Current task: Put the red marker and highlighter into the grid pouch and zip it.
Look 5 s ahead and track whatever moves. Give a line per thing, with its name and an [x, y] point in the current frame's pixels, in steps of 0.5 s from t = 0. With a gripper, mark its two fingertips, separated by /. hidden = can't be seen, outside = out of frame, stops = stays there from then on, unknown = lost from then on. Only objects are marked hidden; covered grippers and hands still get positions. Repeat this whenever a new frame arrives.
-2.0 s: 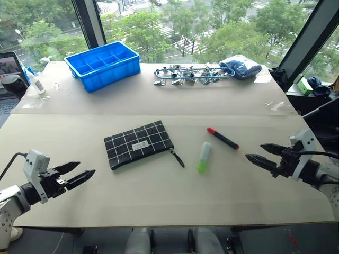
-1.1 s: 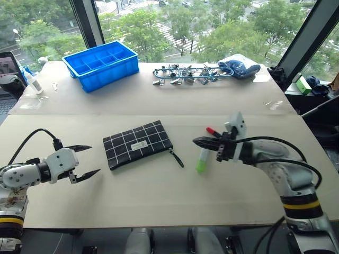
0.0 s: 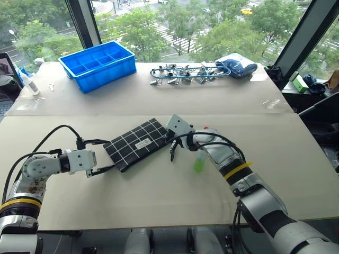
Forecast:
black grid-pattern zipper pouch: [138, 144] [139, 145] [140, 146] [141, 145] [142, 144] [144, 141] [149, 135] [154, 129] [156, 128] stops
left gripper: [111, 142]/[115, 165] [122, 148]/[127, 172] [135, 155]/[138, 180] [132, 151]/[133, 176] [132, 150]/[133, 171] [134, 152]/[135, 164] [137, 145]/[138, 153] [140, 139]/[141, 142] [143, 137]/[143, 139] [145, 135]/[145, 138] [146, 134]/[146, 137]
right gripper: [162, 139]/[163, 137] [162, 139]/[163, 137] [163, 139]/[164, 137] [164, 139]/[165, 137] [165, 138]/[166, 137] [169, 138]/[171, 135] [178, 136]/[184, 133] [187, 135]/[197, 130] [186, 132]/[196, 128] [183, 128]/[190, 125] [176, 128]/[178, 126]

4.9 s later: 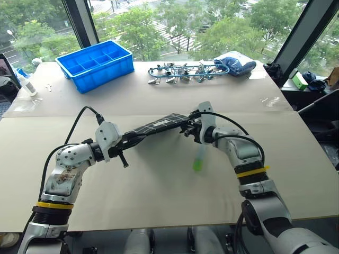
black grid-pattern zipper pouch: [158, 127] [152, 129] [155, 126] [154, 123] [151, 124] [152, 123] [156, 130] [152, 131] [156, 134] [158, 135] [159, 131]
left gripper: [146, 134]/[146, 137] [146, 135]/[147, 137] [148, 134]/[148, 137] [148, 135]/[149, 137] [148, 135]/[148, 137] [149, 134]/[150, 136] [148, 135]/[148, 138] [147, 155]/[147, 157] [150, 155]/[151, 157] stops
right gripper: [181, 126]/[184, 124] [155, 132]/[157, 130] [160, 126]/[162, 125] [164, 122]/[166, 120] [157, 124]/[158, 122] [158, 123]/[159, 121] [161, 136]/[162, 134] [168, 130]/[169, 128] [165, 141]/[166, 139] [159, 149]/[160, 148] [154, 150]/[156, 147]

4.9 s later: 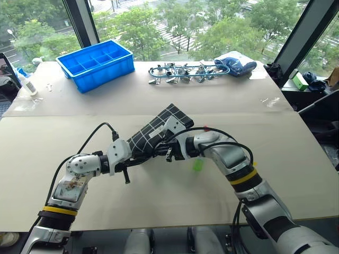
black grid-pattern zipper pouch: [160, 131] [157, 131] [160, 132] [163, 132] [165, 132] stops
black marker with red cap: [219, 137] [219, 137] [220, 137] [220, 137] [221, 138] [225, 132] [218, 123] [204, 137] [186, 134] hidden hidden
left gripper: [151, 154]/[151, 156] [151, 153]/[152, 156] [152, 150]/[153, 152] [153, 147]/[154, 149] [154, 144]/[155, 146] [155, 143]/[155, 145] [155, 142]/[156, 144] [156, 142]/[157, 144] stops
right gripper: [153, 151]/[154, 150] [158, 144]/[166, 135] [179, 143]/[189, 134] [200, 142]/[212, 132] [216, 143]/[226, 135] [223, 137]/[228, 133] [219, 127]/[221, 123] [206, 140]/[207, 135] [185, 137]/[186, 132] [175, 135]/[176, 131] [173, 137]/[179, 123]

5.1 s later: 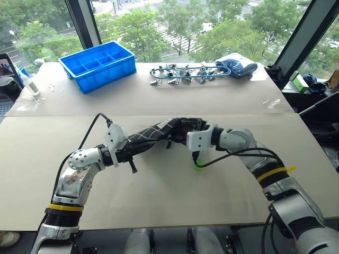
green highlighter: [201, 157] [202, 157] [203, 157] [203, 157] [202, 157] [203, 155] [200, 134] [202, 135] [202, 133] [206, 126] [202, 125]
right gripper: [172, 138]/[179, 121] [206, 136]/[210, 117] [186, 160]/[198, 153] [192, 156]/[203, 153] [192, 158]/[203, 156] [199, 161]/[206, 157] [200, 140]/[205, 132] [203, 140]/[205, 130] [202, 137]/[204, 127] [206, 130]/[208, 121] [197, 131]/[200, 120]

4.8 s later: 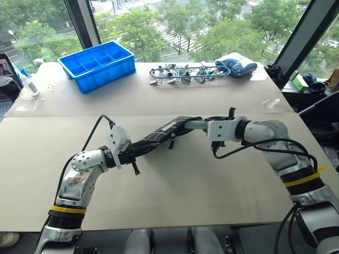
green highlighter: [202, 125] hidden hidden [183, 132] [187, 133] [190, 133] [189, 132] [186, 132] [186, 131] [187, 131] hidden
right gripper: [202, 130]/[204, 120] [190, 133]/[194, 120] [178, 136]/[183, 121] [189, 135]/[192, 119] [200, 134]/[201, 127] [207, 133]/[208, 131] [206, 133]/[206, 131] [202, 129]/[203, 127] [196, 140]/[199, 135] [176, 157]/[183, 150] [167, 146]/[171, 141]

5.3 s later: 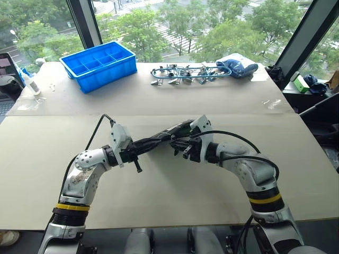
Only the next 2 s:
black grid-pattern zipper pouch: [174, 133] [177, 137] [176, 137] [174, 139] [173, 141]
left gripper: [161, 139]/[162, 141] [157, 144]/[157, 147] [156, 144]/[157, 147] [153, 143]/[157, 151] [150, 141]/[158, 157]
right gripper: [169, 144]/[171, 142] [195, 145]/[197, 143] [209, 143]/[210, 142] [216, 145]/[221, 140] [225, 148]/[234, 139]

